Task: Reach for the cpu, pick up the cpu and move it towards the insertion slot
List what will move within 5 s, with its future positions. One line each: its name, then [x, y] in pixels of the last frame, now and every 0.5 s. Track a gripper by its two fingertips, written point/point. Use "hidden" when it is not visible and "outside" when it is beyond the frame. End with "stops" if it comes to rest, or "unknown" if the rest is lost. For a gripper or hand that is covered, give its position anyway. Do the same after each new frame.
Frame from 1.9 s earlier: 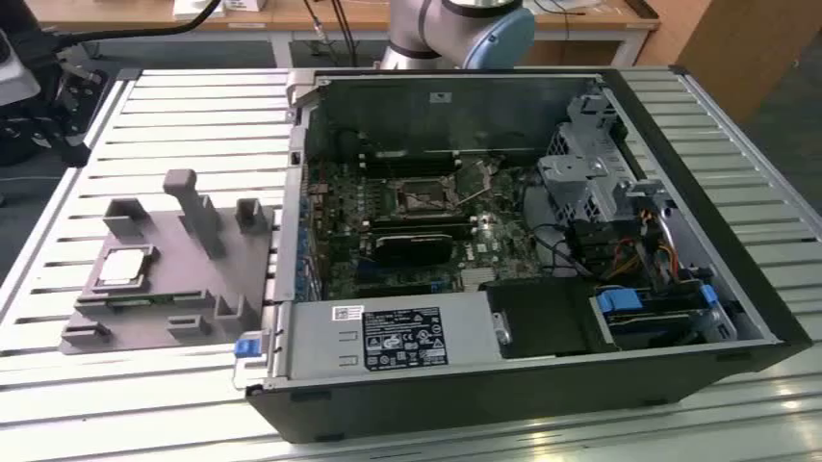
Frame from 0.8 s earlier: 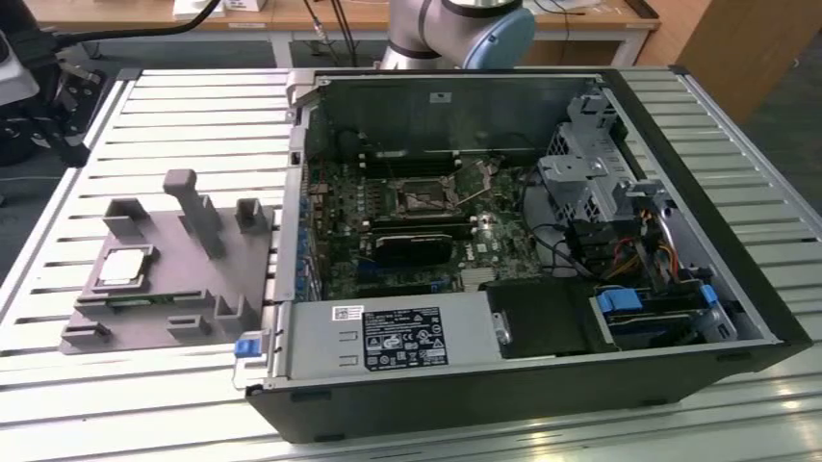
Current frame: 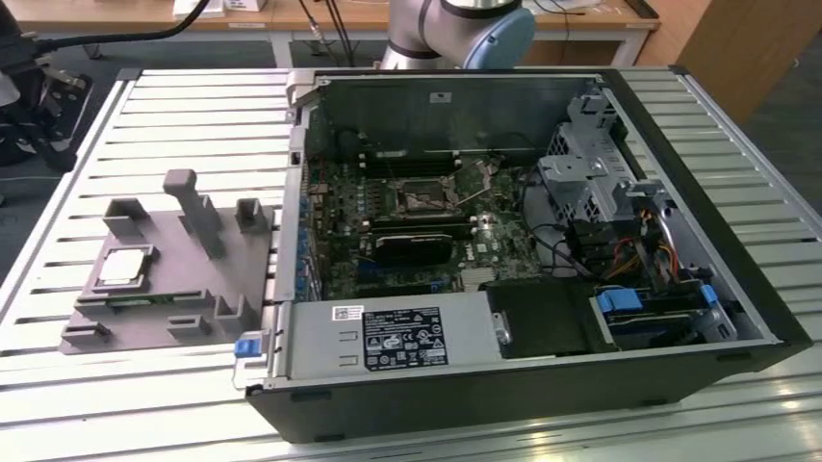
gripper: [67, 167]/[67, 167] [63, 174]/[62, 174] [72, 182]/[50, 183] [85, 187]/[42, 190] [93, 193]/[40, 196] [97, 201]/[45, 204] [102, 208]/[44, 212] [107, 213]/[49, 217] [110, 218]/[53, 222] [113, 222]/[57, 226] [116, 225]/[60, 229]

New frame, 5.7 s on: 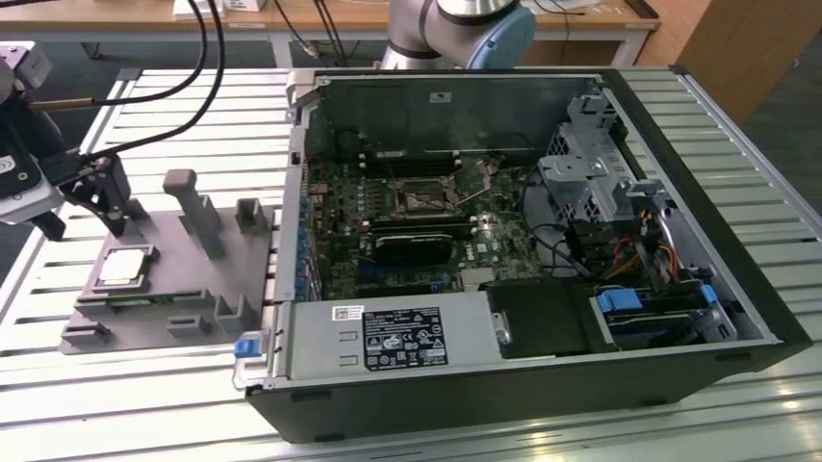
gripper: [119, 229]/[63, 234] [121, 232]/[66, 236] [122, 235]/[68, 239] [124, 238]/[70, 242] [125, 240]/[72, 244] [126, 241]/[73, 245] [128, 243]/[74, 247] [128, 244]/[75, 248] [130, 245]/[77, 250] stops

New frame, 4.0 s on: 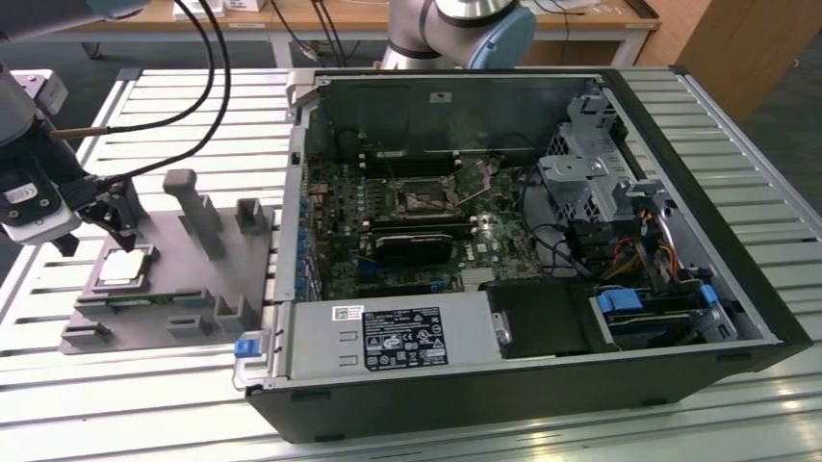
gripper: [130, 245]/[77, 250] [131, 248]/[79, 252] [133, 250]/[81, 254] [134, 251]/[83, 255] [135, 252]/[84, 256] [136, 252]/[85, 257] [137, 253]/[85, 258] [137, 254]/[86, 259] stops

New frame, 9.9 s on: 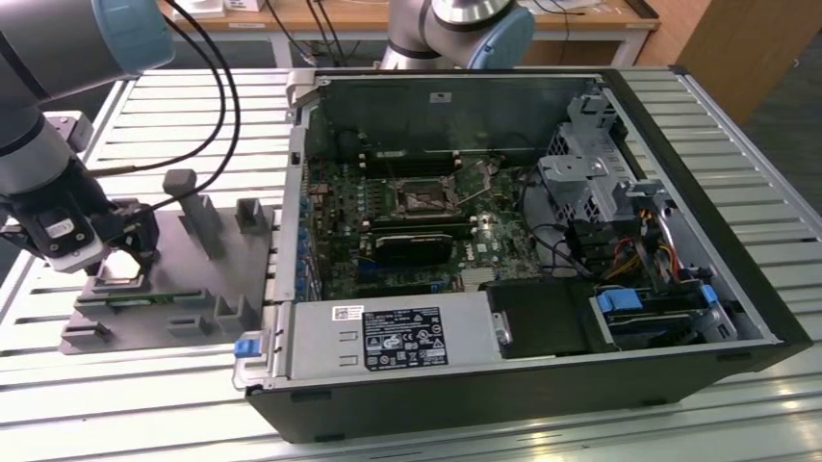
silver square CPU: [122, 266] [122, 266] [122, 266] [121, 264] [119, 261] [117, 258] [115, 256] [113, 253] stops
gripper: [148, 265]/[100, 269] [148, 265]/[100, 269] [144, 266]/[106, 270] [143, 265]/[106, 268] [140, 262]/[103, 265] [138, 260]/[100, 263] [137, 257]/[99, 260] [135, 254]/[96, 257] stops

